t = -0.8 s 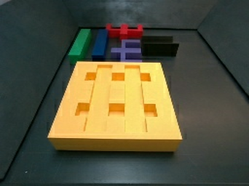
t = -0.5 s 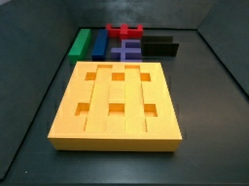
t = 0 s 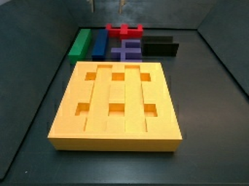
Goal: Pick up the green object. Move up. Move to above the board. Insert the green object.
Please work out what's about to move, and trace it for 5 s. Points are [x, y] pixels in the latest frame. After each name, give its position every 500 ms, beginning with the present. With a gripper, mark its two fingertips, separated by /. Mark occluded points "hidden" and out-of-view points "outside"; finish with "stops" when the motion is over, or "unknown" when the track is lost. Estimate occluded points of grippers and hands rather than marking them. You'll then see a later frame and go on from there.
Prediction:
green rectangular bar: [81, 45] [81, 45] [81, 45] [81, 45] [81, 45] [79, 45] [80, 44] [79, 43] [79, 43] [77, 31] [70, 0]
robot gripper: [93, 12]/[120, 13] [77, 30]/[103, 30] [71, 35]/[96, 35] [66, 40]/[90, 40] [67, 42]/[91, 43] [72, 43]/[86, 44] [74, 42]/[86, 43] [73, 41]/[85, 42] [74, 40]/[86, 42] [72, 28]/[84, 30] outside

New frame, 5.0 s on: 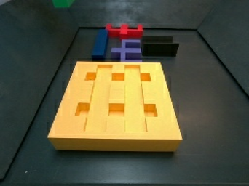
green rectangular bar: [70, 0] hidden hidden hidden hidden [116, 7] [115, 29] [111, 53] [110, 66] [107, 73] [103, 80]
robot gripper: outside outside outside outside outside outside [105, 23]/[131, 24] [102, 49]/[126, 50] [101, 62]/[123, 63] [98, 69]/[120, 70] [94, 75]/[116, 77]

